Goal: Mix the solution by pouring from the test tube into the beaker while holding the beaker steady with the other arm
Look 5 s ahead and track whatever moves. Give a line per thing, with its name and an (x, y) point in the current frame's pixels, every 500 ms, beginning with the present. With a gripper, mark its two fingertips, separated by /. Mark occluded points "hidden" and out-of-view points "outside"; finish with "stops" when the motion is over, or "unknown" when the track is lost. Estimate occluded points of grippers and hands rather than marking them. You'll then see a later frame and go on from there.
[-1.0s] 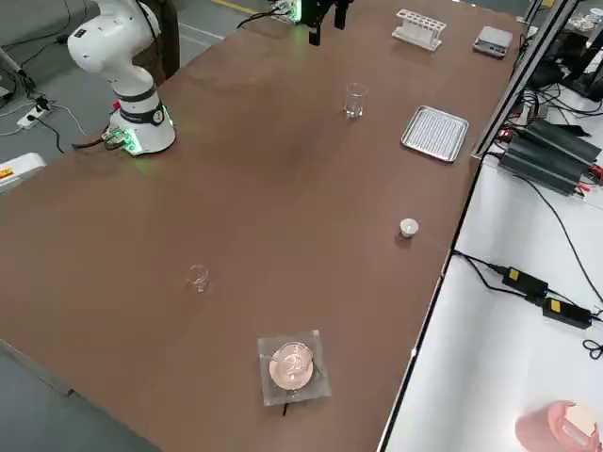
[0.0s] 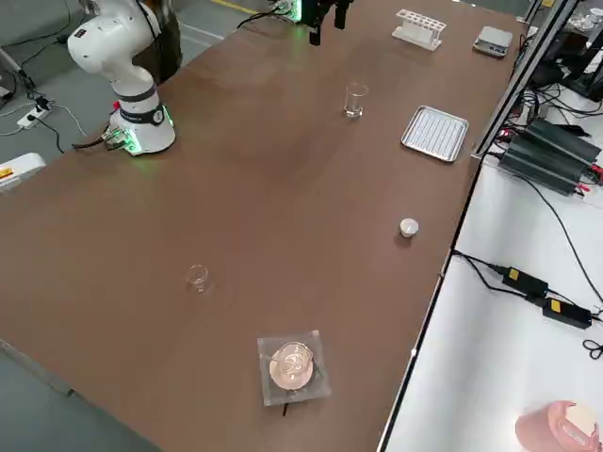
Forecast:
black robot gripper: (315, 44)/(339, 28) (315, 47)/(340, 30) (316, 47)/(341, 30) (317, 48)/(341, 31) (317, 48)/(342, 31) (319, 49)/(344, 33) (320, 51)/(344, 34) stops

